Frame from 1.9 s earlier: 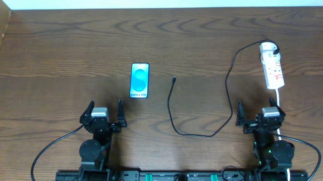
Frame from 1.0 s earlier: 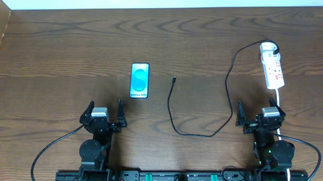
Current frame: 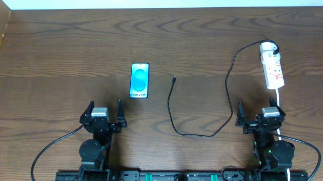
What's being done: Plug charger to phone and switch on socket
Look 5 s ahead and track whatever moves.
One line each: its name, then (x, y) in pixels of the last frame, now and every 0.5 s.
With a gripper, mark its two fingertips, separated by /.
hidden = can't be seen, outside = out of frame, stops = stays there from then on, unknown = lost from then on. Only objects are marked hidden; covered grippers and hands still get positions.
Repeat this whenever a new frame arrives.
robot's left gripper: (94, 101)/(120, 101) (94, 101)/(120, 101) (94, 101)/(120, 101) (94, 101)/(120, 101) (97, 99)/(123, 101) (99, 75)/(125, 79) (103, 60)/(128, 62) (112, 61)/(137, 63) (121, 69)/(143, 69) (126, 77)/(147, 78) (130, 76)/(151, 77)

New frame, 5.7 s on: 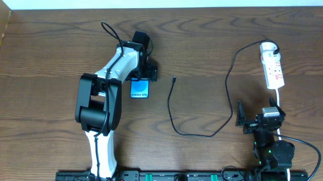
Galaxy phone with blue screen: (139, 80) (139, 80) (140, 80) (141, 81) (141, 81) (139, 84) (142, 90) (153, 92) (160, 83) (163, 72) (163, 67)
robot's left gripper: (132, 78)/(153, 79) (132, 76)/(153, 77) (131, 78)/(152, 78) (132, 79)/(151, 78) (134, 79)/(150, 79) (130, 77)/(147, 77) (133, 89)/(150, 88) (151, 91)/(166, 86) (153, 87)/(163, 73) (161, 76)/(165, 58) (160, 75)/(163, 55)

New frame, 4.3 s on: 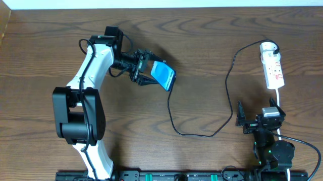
Galaxy phone with blue screen: (163, 75) (164, 67) (163, 65) (163, 64) (159, 67) (157, 68) (156, 69) (157, 69) (157, 68) (157, 68) (166, 57)
robot's left gripper: (159, 79)/(165, 62) (161, 75)/(164, 56) (160, 74)/(163, 54) (160, 72)/(163, 52) (154, 74)/(159, 56) (151, 75)/(156, 58) (151, 75)/(156, 58) (152, 75)/(157, 57) (152, 75)/(157, 57) (152, 75)/(157, 56) (151, 73)/(159, 52)
robot's right gripper: (239, 102)/(268, 99) (239, 102)/(268, 99) (239, 102)/(268, 99) (240, 102)/(270, 99) (235, 103)/(262, 100) (226, 88)/(250, 82) (204, 61)/(220, 54) (160, 72)/(167, 70) (161, 71)/(163, 71) (162, 70)/(162, 70) (171, 60)/(171, 60)

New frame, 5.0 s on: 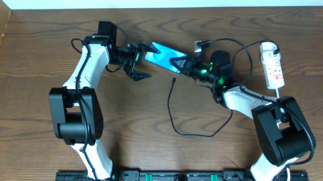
Galaxy phone with blue screen: (166, 57) (168, 49) (168, 47) (168, 44) (167, 42) (167, 41) (167, 40) (168, 39) stops
robot's left gripper: (151, 73)/(159, 52) (152, 59)/(160, 42) (156, 49)/(160, 36) (156, 47)/(160, 34) (153, 46)/(159, 34) (155, 37)/(162, 27) (161, 30)/(164, 24) (166, 32)/(168, 25) (167, 32)/(169, 26) (169, 30)/(171, 27) (170, 29)/(170, 28)
robot's right gripper: (171, 60)/(171, 60) (174, 52)/(174, 52) (174, 49)/(174, 49) (172, 48)/(172, 48) (172, 45)/(172, 45) (169, 45)/(169, 45) (170, 45)/(170, 45) (172, 43)/(172, 43) stops

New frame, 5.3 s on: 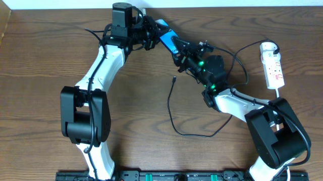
Galaxy phone with blue screen: (168, 37) (146, 35) (127, 35) (126, 36) (126, 36) (127, 36) (128, 36) (131, 33) (136, 28) (140, 22) (141, 18)
black charging cable: (227, 92) (227, 92) (227, 92) (227, 92) (226, 92) (226, 92) (226, 92) (225, 90) (223, 86) (221, 83) (219, 80)
robot's left gripper: (169, 29)/(169, 28) (145, 24)/(145, 24) (128, 26)/(128, 26) (129, 27)/(129, 26) (129, 27)/(129, 26) (129, 27)/(129, 26) (131, 27)/(131, 26) (134, 27)/(134, 27) (135, 26)/(135, 25) (143, 7)/(143, 7) (142, 2)/(142, 2)
robot's right gripper: (172, 38)/(170, 43) (177, 38)/(178, 54) (168, 67)/(183, 76) (172, 58)/(195, 62) (176, 61)/(187, 64) (169, 76)/(178, 79) (165, 81)/(173, 83) (165, 77)/(165, 77) (164, 63)/(164, 63) (162, 54)/(162, 54) (162, 50)/(162, 50)

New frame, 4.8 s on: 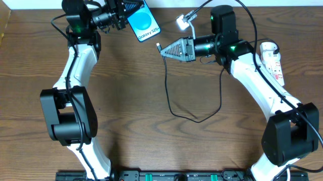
Galaxy phone with blue screen: (141, 19) (141, 17) (146, 20) (147, 21) (148, 21) (147, 21) (146, 22) (145, 22) (144, 22) stops
robot's left gripper: (143, 4)/(143, 3) (143, 2)/(143, 1) (147, 5)/(147, 5) (149, 6)/(149, 6) (151, 7)/(151, 6) (151, 8)/(151, 7) (150, 8)/(150, 8) (150, 7)/(150, 7) (150, 8)/(150, 8) (145, 10)/(145, 9) (146, 10)/(146, 9)
robot's right gripper: (162, 52)/(162, 52) (161, 49)/(161, 49) (161, 49)/(161, 49) (160, 50)/(160, 50) (159, 50)/(159, 50) (159, 49)/(159, 49) (159, 48)/(159, 48) (157, 45)/(157, 45) (157, 42)/(158, 43) (156, 47)/(158, 48) (149, 54)/(150, 54)

